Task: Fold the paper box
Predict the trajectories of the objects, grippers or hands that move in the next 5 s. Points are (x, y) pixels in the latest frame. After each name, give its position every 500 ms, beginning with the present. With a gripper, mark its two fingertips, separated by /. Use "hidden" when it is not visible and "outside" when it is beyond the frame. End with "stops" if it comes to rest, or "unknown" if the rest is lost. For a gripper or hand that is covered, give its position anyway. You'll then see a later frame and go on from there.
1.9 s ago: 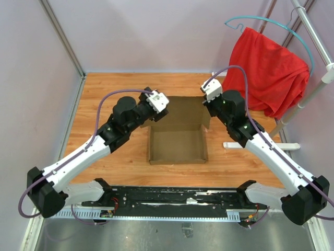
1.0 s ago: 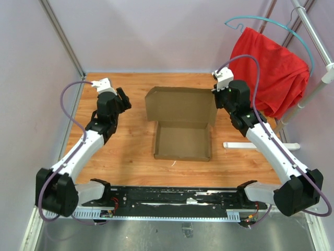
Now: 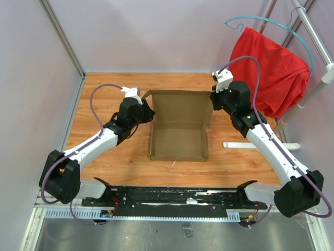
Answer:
brown cardboard box: (180, 124) (174, 124) (173, 124) (175, 123) (176, 122) (175, 122) (174, 121) (175, 122) (177, 123) (178, 127) (178, 128)
robot's left gripper: (149, 113)/(154, 112) (153, 112)/(157, 112) (143, 111)/(148, 111) (132, 97)/(146, 100) (151, 90)/(163, 98) (155, 93)/(166, 104) (160, 97)/(160, 97) (162, 100)/(162, 100) (164, 100)/(164, 100) (166, 102)/(166, 102) (168, 100)/(168, 100)
robot's right gripper: (210, 96)/(210, 96) (207, 100)/(207, 100) (207, 98)/(207, 98) (202, 92)/(203, 92) (203, 91)/(203, 91) (201, 93)/(201, 93) (195, 98)/(209, 90) (200, 101)/(211, 93) (191, 102)/(196, 97) (194, 107)/(195, 107) (197, 110)/(198, 110)

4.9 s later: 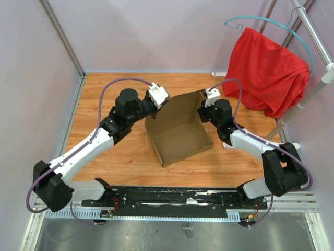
robot's left gripper: (168, 100)/(168, 100) (168, 99)/(168, 99) (166, 106)/(166, 106) (168, 108)/(168, 108) (168, 108)/(168, 108) (169, 107)/(169, 107) (170, 108)/(170, 108) stops
robot's right gripper: (197, 110)/(198, 110) (197, 114)/(198, 114) (193, 122)/(200, 120) (201, 121)/(214, 117) (199, 113)/(206, 110) (192, 116)/(197, 112) (185, 115)/(192, 110) (192, 117)/(200, 112) (187, 134)/(195, 128) (156, 143)/(163, 135) (145, 141)/(152, 133)

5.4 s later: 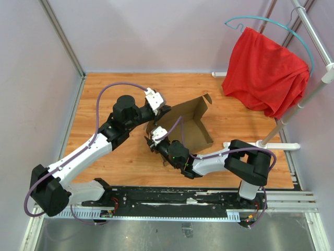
robot's left gripper: (171, 109)/(171, 109) (171, 109)/(171, 109) (173, 110)/(173, 110) (173, 112)/(173, 112) (174, 114)/(174, 114) (178, 132)/(178, 132) (165, 136)/(174, 146) (147, 140)/(154, 139) (146, 143)/(153, 142) (145, 138)/(154, 136) (148, 118)/(157, 117)
robot's right gripper: (145, 136)/(150, 131) (151, 130)/(157, 126) (156, 124)/(162, 120) (156, 131)/(162, 126) (193, 126)/(204, 122) (206, 111)/(219, 108) (205, 110)/(218, 108) (203, 116)/(213, 115) (199, 116)/(209, 115) (194, 124)/(203, 122) (194, 122)/(202, 121)

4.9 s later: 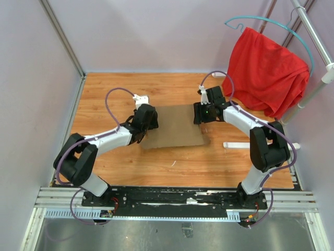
robot's left gripper: (148, 121)/(156, 120) (149, 108)/(160, 107) (133, 131)/(148, 129) (141, 122)/(155, 121) (142, 128)/(156, 128) (143, 132)/(156, 133) (147, 133)/(159, 134) (150, 134)/(160, 135) stops
robot's right gripper: (194, 123)/(202, 121) (195, 119)/(205, 117) (195, 128)/(210, 128) (192, 138)/(209, 137) (192, 142)/(209, 141) (192, 141)/(208, 141) (189, 144)/(205, 143) (185, 144)/(200, 142) stops

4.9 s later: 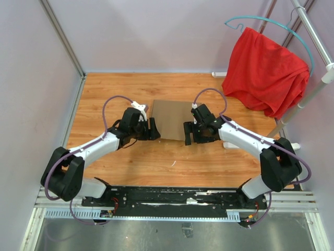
brown cardboard box: (175, 121) (175, 121) (175, 121) (175, 122) (174, 122) (174, 123) (174, 122) (174, 122) (174, 122) (179, 121) (182, 123)
robot's left gripper: (150, 135)/(160, 135) (150, 136)/(160, 136) (148, 136)/(158, 136) (150, 137)/(158, 137) (149, 140)/(157, 140) (146, 140)/(154, 140) (143, 138)/(151, 137) (151, 137)/(151, 137) (152, 141)/(152, 141) (158, 131)/(158, 131) (156, 140)/(156, 140)
robot's right gripper: (186, 144)/(201, 142) (187, 146)/(201, 144) (186, 145)/(201, 144) (187, 145)/(200, 144) (187, 148)/(201, 146) (190, 148)/(203, 146) (193, 136)/(203, 134) (184, 85)/(186, 85) (178, 98)/(180, 98) (178, 102)/(180, 101) (182, 107)/(184, 106)

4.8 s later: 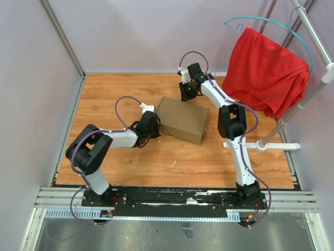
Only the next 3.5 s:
brown cardboard box: (182, 120) (182, 127) (180, 129) (178, 127) (168, 126) (172, 123) stops
robot's left gripper: (159, 132)/(159, 132) (158, 146)/(161, 146) (187, 153)/(190, 154) (189, 148)/(192, 148) (182, 141)/(187, 142) (175, 133)/(182, 135) (137, 124)/(156, 127) (118, 132)/(138, 134)
robot's right gripper: (181, 102)/(183, 102) (192, 110)/(194, 110) (200, 117)/(203, 117) (194, 111)/(196, 111) (183, 106)/(186, 105) (195, 101)/(201, 100) (201, 119)/(219, 115) (205, 133)/(222, 129)

